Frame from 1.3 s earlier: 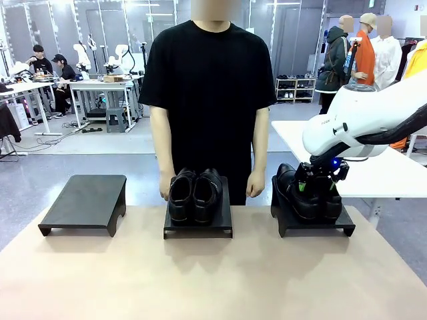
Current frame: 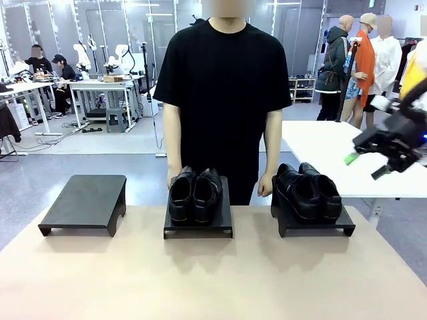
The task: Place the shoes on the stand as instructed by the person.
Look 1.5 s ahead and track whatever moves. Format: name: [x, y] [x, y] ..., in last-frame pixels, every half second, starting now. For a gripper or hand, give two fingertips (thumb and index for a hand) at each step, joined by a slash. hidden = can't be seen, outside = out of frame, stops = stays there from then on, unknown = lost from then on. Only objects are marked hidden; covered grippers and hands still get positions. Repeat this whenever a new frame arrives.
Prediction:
hand on the left: [179, 187]/[174, 193] [177, 187]/[172, 191] [171, 188]/[166, 192] [164, 190]/[160, 194]
hand on the right: [259, 195]/[264, 196] [254, 197]/[258, 199] [244, 196]/[248, 198] [234, 196]/[238, 198]
robot's right gripper: [371, 176]/[345, 163] outside outside outside

